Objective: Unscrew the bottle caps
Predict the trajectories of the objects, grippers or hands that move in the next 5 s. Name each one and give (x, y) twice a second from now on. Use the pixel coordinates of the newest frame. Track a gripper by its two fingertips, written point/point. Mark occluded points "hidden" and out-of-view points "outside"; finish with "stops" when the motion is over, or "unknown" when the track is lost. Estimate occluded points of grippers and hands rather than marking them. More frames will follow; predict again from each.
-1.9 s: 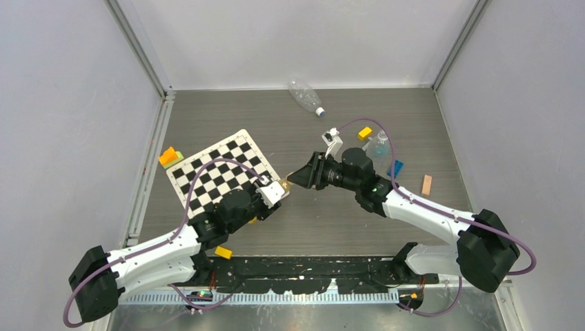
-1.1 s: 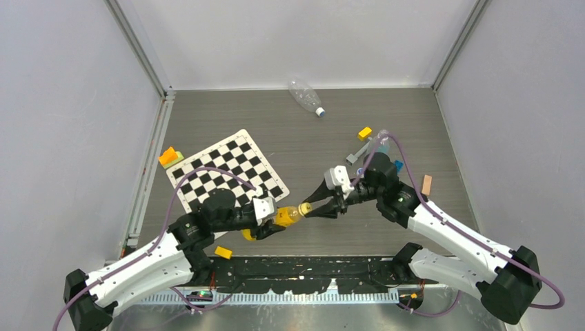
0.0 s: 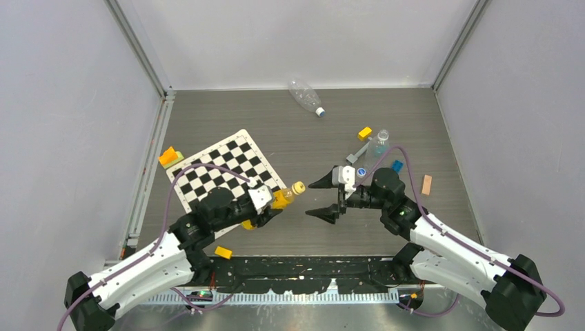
orange juice bottle: (271, 208) (265, 200) (264, 200) (265, 201) (267, 205) (269, 208) (270, 211) (269, 208) (253, 193) stops
yellow bottle cap: (299, 187) (291, 176) (294, 179) (295, 181) (298, 185) (301, 188) (305, 189) (312, 184) hidden hidden hidden
robot's left gripper: (275, 195)/(282, 208) (266, 185)/(275, 197) (268, 185)/(277, 197) (268, 186)/(277, 197) (273, 188)/(281, 201) (276, 197)/(283, 210) (279, 201)/(285, 214) (271, 192)/(279, 204) (250, 179)/(262, 188) (254, 181)/(266, 189) (256, 180)/(268, 189)
robot's right gripper: (306, 210)/(309, 185) (298, 172)/(308, 169) (293, 171)/(302, 172) (292, 173)/(296, 174) (295, 180)/(298, 176) (297, 190)/(298, 182) (301, 192)/(301, 184) (309, 180)/(312, 172) (325, 175)/(332, 173) (339, 181)/(347, 181) (340, 175)/(352, 176)

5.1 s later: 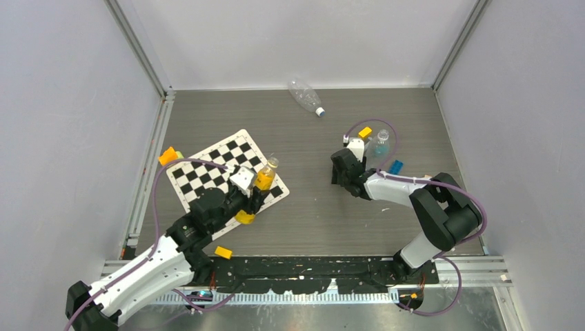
orange juice bottle: (256, 192) (262, 194) (273, 198) (278, 200) (292, 194) (326, 187) (372, 181) (387, 180) (383, 175) stops
robot's left gripper: (257, 181)/(268, 189) (263, 182)/(273, 191) (279, 186)/(287, 196) (285, 189)/(292, 199) (280, 184)/(296, 204) (271, 177)/(290, 197) (265, 174)/(286, 193) stops
robot's right gripper: (339, 175)/(354, 176) (327, 166)/(343, 166) (307, 169)/(316, 167) (291, 177)/(299, 174) (295, 177)/(301, 174) (346, 169)/(356, 167) (382, 166)/(394, 167) (393, 159)/(404, 162) (391, 153)/(402, 157) (388, 152)/(402, 156) (386, 156)/(404, 161)

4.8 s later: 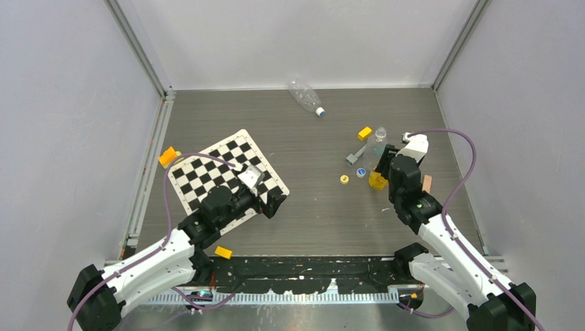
clear plastic bottle with white cap: (306, 97) (306, 97) (306, 97) (306, 97) (306, 97) (303, 100) (295, 109) (287, 125) (284, 158) (293, 196) (289, 208)
robot's left gripper: (265, 176)/(286, 194) (265, 176)/(286, 195) (257, 175)/(280, 189) (251, 172)/(276, 184) (252, 174)/(277, 186) (253, 176)/(277, 188) (252, 176)/(277, 188) (241, 171)/(268, 181) (230, 165)/(258, 179) (264, 175)/(283, 197) (290, 197)/(298, 218)
robot's right gripper: (386, 156)/(403, 160) (385, 153)/(406, 158) (362, 112)/(383, 112) (302, 111)/(320, 108) (308, 106)/(326, 104) (306, 113)/(318, 111) (305, 120)/(314, 117) (296, 137)/(304, 131) (308, 175)/(312, 167) (324, 199)/(323, 188) (326, 207)/(322, 196)

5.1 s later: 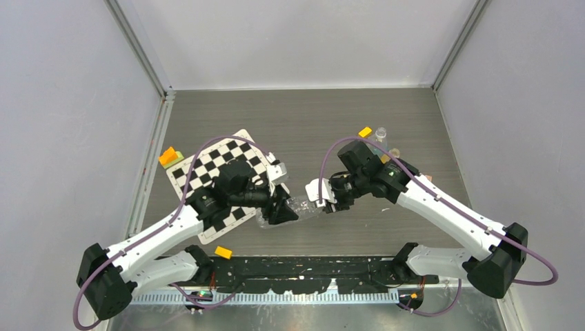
clear plastic bottle with white cap: (288, 211) (286, 210) (277, 199) (267, 185) (273, 186) (272, 194) (271, 197) (271, 198) (273, 202) (274, 207) (276, 211)
robot's left gripper: (294, 203)/(298, 216) (295, 208)/(296, 212) (281, 194)/(284, 199) (264, 184)/(269, 188) (273, 184)/(278, 188) (272, 180)/(285, 194) (282, 190)/(285, 193) (277, 191)/(281, 196) (283, 200)/(286, 206) (285, 203)/(288, 210) (285, 207)/(287, 213)
robot's right gripper: (323, 208)/(319, 197) (321, 204)/(318, 192) (311, 184)/(315, 163) (295, 157)/(309, 150) (290, 156)/(294, 157) (287, 162)/(291, 162) (288, 168)/(293, 167) (294, 177)/(303, 175) (299, 197)/(306, 193) stops

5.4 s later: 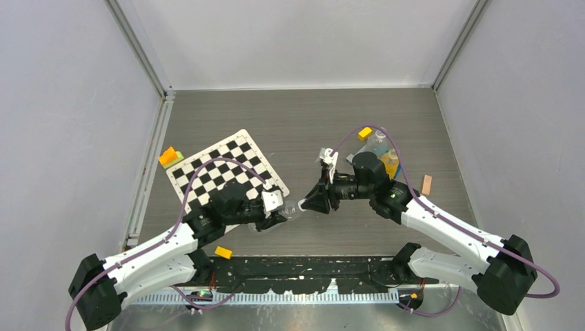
robot's right gripper: (303, 205)/(305, 198) (304, 213)/(303, 204) (304, 195)/(309, 184) (299, 196)/(307, 191) (300, 199)/(305, 195) (305, 204)/(308, 196) (310, 207)/(310, 198) (305, 195)/(311, 183) (303, 197)/(307, 191) (307, 206)/(308, 197) (308, 209)/(307, 199)

